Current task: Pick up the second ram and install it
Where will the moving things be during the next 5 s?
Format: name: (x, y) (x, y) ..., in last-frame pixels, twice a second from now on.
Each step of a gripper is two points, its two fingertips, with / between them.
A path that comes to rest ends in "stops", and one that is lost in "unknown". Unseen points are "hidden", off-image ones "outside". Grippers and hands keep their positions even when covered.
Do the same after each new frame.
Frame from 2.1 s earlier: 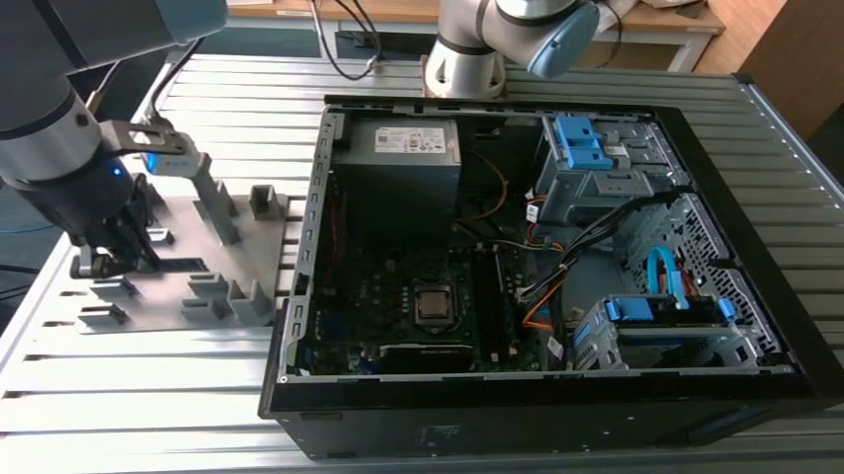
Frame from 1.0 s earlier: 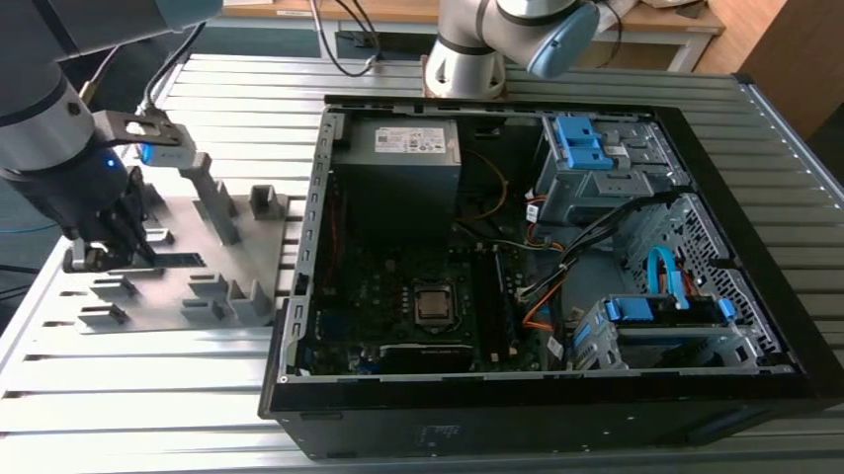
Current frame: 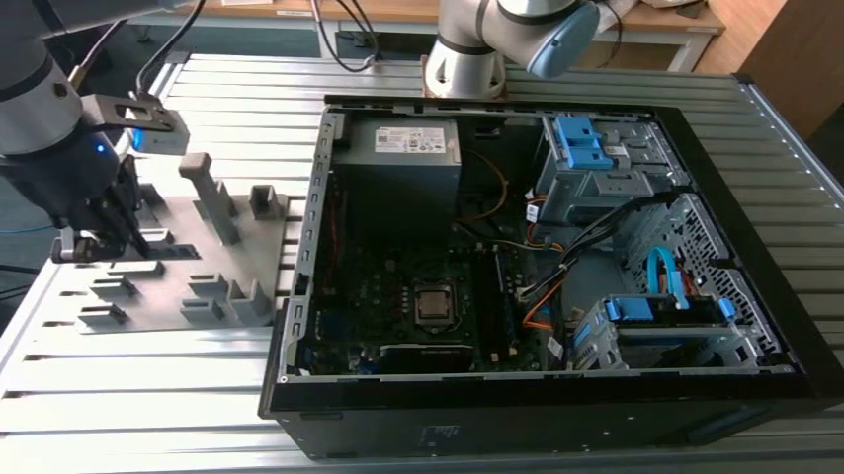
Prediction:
blue RAM stick: (128, 254) (126, 251) (124, 248) (121, 245) (118, 242) (115, 239) (112, 234) (109, 229) (105, 223) (102, 216) (99, 209)
gripper: (137, 252)/(136, 255) (135, 249)/(134, 252) (133, 246)/(131, 249) (130, 243)/(129, 246) (128, 240)/(127, 243) (125, 237)/(124, 240) (122, 233)/(121, 236) (119, 228)/(117, 231) (114, 223)/(113, 226) (111, 217)/(109, 220) (107, 209)/(105, 212)

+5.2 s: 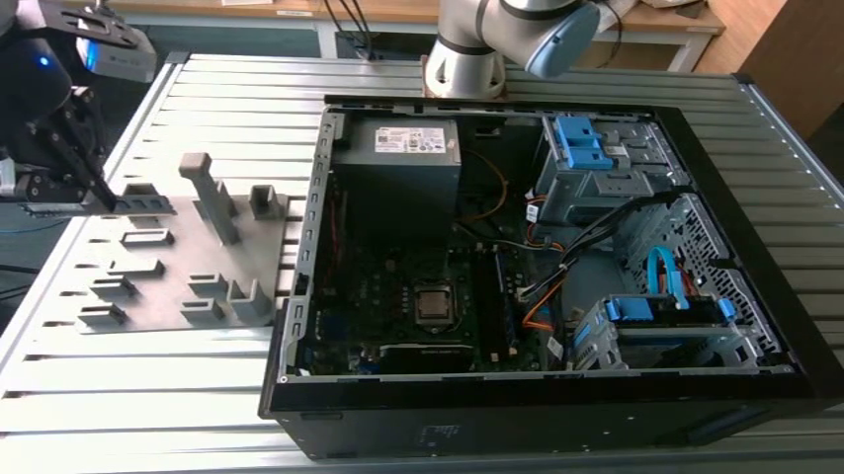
blue RAM stick: (98, 207) (95, 203) (91, 199) (89, 195) (86, 191) (82, 187) (78, 183) (73, 178) (68, 171) (63, 165) (58, 158)
gripper: (105, 205)/(103, 208) (100, 199)/(99, 202) (99, 197)/(97, 200) (96, 193)/(94, 196) (93, 189)/(91, 193) (90, 186)/(88, 189) (86, 181)/(85, 184) (83, 177)/(81, 180) (78, 171)/(77, 174) (73, 164)/(71, 167) (67, 157)/(65, 160)

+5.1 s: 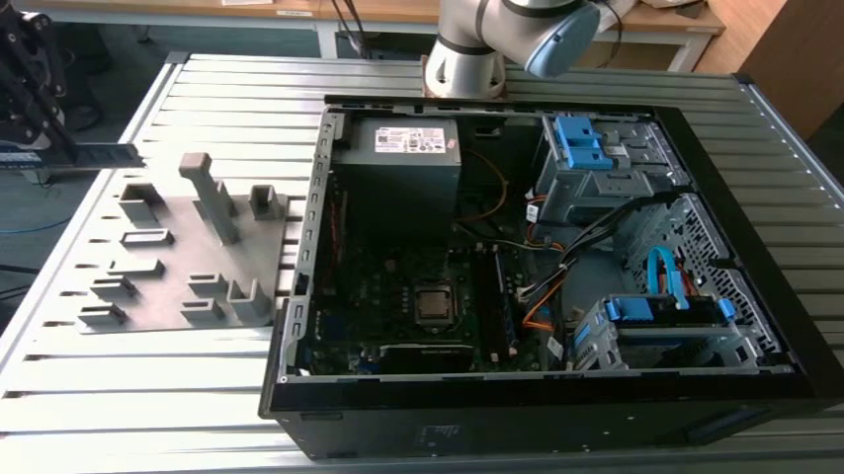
blue RAM stick: (57, 157) (51, 148) (45, 140) (39, 132) (33, 123) (26, 114) (20, 105) (13, 96) (7, 86) (3, 75) (0, 65)
gripper: (66, 155)/(64, 159) (60, 148)/(58, 151) (54, 140)/(52, 143) (48, 133)/(46, 136) (42, 125)/(40, 128) (35, 116)/(33, 119) (28, 106)/(25, 110) (20, 96)/(17, 100) (12, 87)/(9, 90) (4, 76)/(1, 79) outside

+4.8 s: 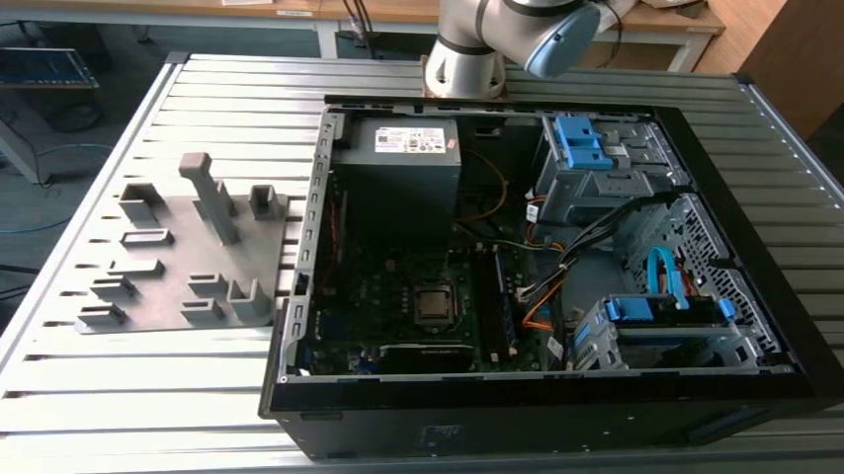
blue RAM stick: (0, 68) (0, 59) (3, 61) (9, 63) (42, 68) (76, 73) (112, 79) (148, 84) (183, 90) (216, 94) (249, 97)
gripper: outside outside outside (16, 61)/(14, 64) (54, 67)/(52, 70) (92, 73)/(90, 76) (127, 78)/(125, 82) (162, 84)/(161, 87) (196, 90)/(195, 93) (229, 95)/(228, 98) (261, 98)/(260, 102)

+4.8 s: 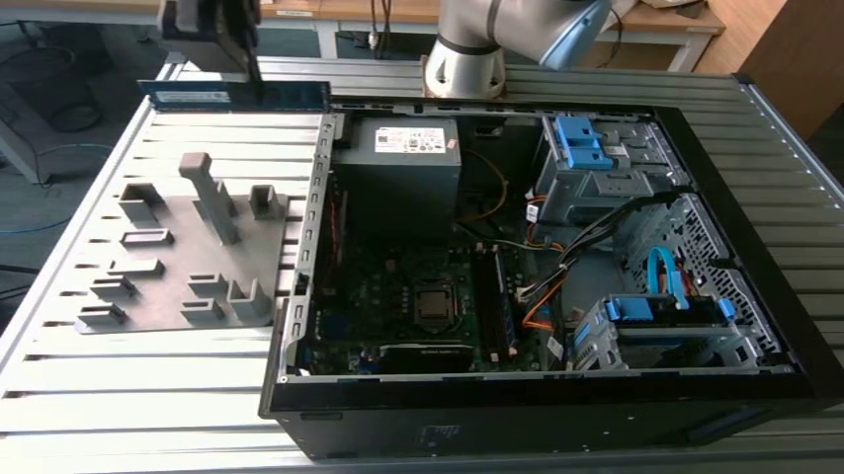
blue RAM stick: (236, 96) (269, 99) (300, 101) (332, 103) (363, 106) (388, 107) (417, 110) (449, 111) (471, 117) (487, 125) (503, 132)
gripper: (248, 97)/(247, 100) (279, 100)/(278, 103) (309, 102)/(308, 105) (337, 104)/(337, 107) (366, 106)/(366, 110) (395, 109)/(395, 112) (423, 111)/(423, 114) (451, 113)/(451, 116) (478, 115)/(479, 118) (505, 118)/(505, 121) (513, 129)/(514, 132)

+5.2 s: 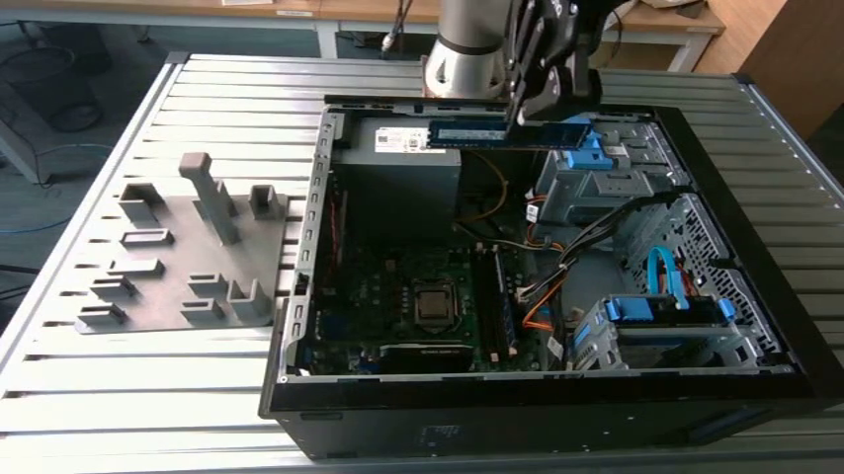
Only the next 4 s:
blue RAM stick: (509, 136) (508, 141) (507, 149) (505, 158) (502, 167) (500, 176) (497, 185) (494, 192) (492, 198)
gripper: (513, 135)/(514, 138) (513, 143)/(514, 146) (512, 147)/(513, 150) (511, 157)/(511, 161) (510, 170)/(510, 173) (507, 178)/(507, 181) (505, 185)/(505, 188) (503, 192)/(503, 195) (501, 198)/(501, 202)

